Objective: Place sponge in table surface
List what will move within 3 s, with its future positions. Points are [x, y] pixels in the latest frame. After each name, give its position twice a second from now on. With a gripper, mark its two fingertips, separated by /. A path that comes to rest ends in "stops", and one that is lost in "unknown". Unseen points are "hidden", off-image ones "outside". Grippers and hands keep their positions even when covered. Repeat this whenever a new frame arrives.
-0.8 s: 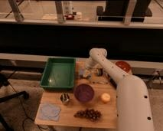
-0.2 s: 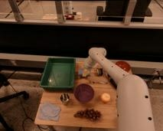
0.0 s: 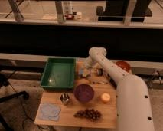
robot's right gripper: [83, 72]/[82, 69] [83, 71]/[82, 68] [83, 71]/[82, 69] [83, 72]/[82, 69] [83, 73]/[83, 68] [84, 77]/[82, 65] [84, 77]/[82, 65]

